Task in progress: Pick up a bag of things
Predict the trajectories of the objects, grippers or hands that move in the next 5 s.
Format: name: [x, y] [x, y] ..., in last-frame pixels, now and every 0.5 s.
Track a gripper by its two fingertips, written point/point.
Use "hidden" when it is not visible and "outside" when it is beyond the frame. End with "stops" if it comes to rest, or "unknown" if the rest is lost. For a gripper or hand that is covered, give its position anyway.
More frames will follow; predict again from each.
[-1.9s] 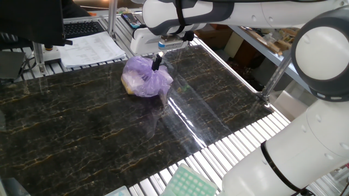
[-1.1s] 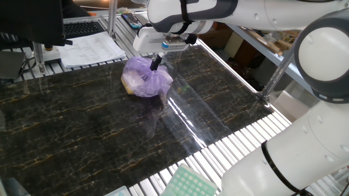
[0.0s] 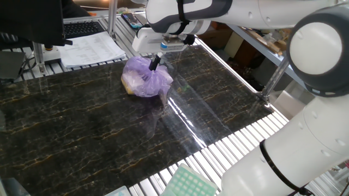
gripper: [152, 68]/[152, 68] [153, 68]/[153, 68] [152, 68]/[152, 68] [153, 68]/[153, 68] [154, 67]/[154, 67] [154, 68]/[154, 68] [154, 68]/[154, 68] [154, 68]/[154, 68] [151, 63]/[151, 63] stops

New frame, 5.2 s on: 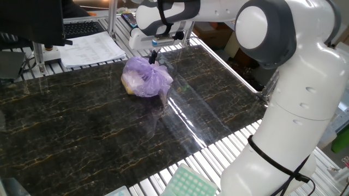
gripper: [151, 62]/[151, 62] [153, 63]/[153, 63] [153, 63]/[153, 63] [153, 63]/[153, 63] [160, 62]/[147, 64] [162, 62]/[144, 64] [162, 62]/[144, 64] [161, 63]/[143, 65] [161, 65]/[143, 67] stops

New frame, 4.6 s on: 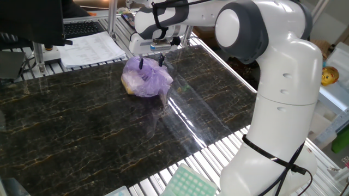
gripper: [159, 65]/[142, 68] [158, 66]/[142, 69] [159, 68]/[142, 71] [159, 70]/[142, 71] [158, 71]/[141, 73] [158, 71]/[142, 73] [158, 71]/[142, 73] [158, 71]/[142, 73] [151, 72]/[148, 73] [150, 69]/[150, 69] [152, 58]/[152, 58]

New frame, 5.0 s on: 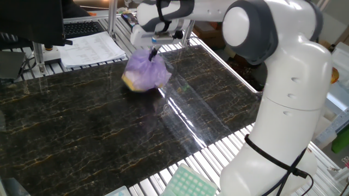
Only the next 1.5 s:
purple plastic bag of items: [146, 71] [147, 67] [149, 63] [151, 59]
gripper: [151, 59]/[151, 59] [153, 51]/[153, 51] [155, 45]/[155, 45] [156, 44]/[156, 44]

